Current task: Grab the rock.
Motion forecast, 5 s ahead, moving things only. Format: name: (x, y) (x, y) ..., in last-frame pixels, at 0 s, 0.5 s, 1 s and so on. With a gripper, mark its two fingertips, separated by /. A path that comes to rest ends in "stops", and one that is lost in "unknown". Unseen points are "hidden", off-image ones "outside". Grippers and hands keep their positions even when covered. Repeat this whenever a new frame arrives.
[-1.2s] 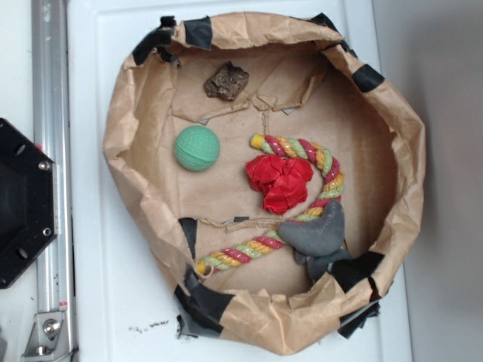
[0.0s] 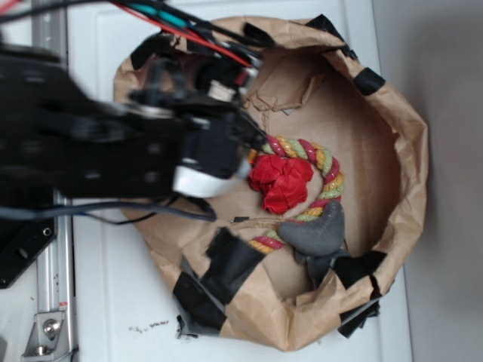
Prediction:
green ball: hidden (199, 148) (195, 144) (190, 141) (188, 144) (191, 146) (193, 146) (188, 146) (184, 145) (188, 141) (190, 137)
robot's right gripper: (245, 78)/(214, 147) (271, 87)/(233, 150) (243, 53)/(200, 115) (236, 46)/(192, 105) (243, 70)/(196, 124) (256, 89)/(205, 129) (251, 93)/(210, 124) (251, 92)/(201, 132) (242, 85)/(185, 131) (240, 61)/(181, 108) (255, 57)/(196, 97)

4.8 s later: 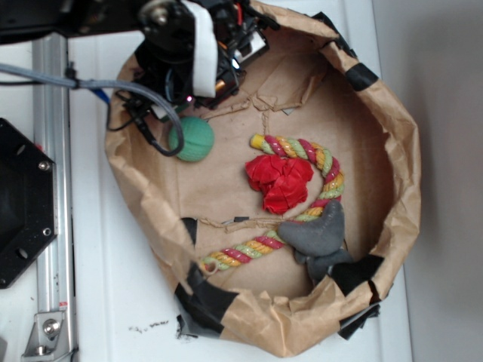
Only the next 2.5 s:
green ball: (191, 139) (190, 135) (188, 132) (188, 131) (189, 141) (215, 171)
robot's right gripper: (246, 52)/(187, 96) (264, 69)/(206, 104) (264, 78)/(213, 107) (258, 81)/(216, 106) (255, 89)/(215, 123) (228, 121)/(199, 189)

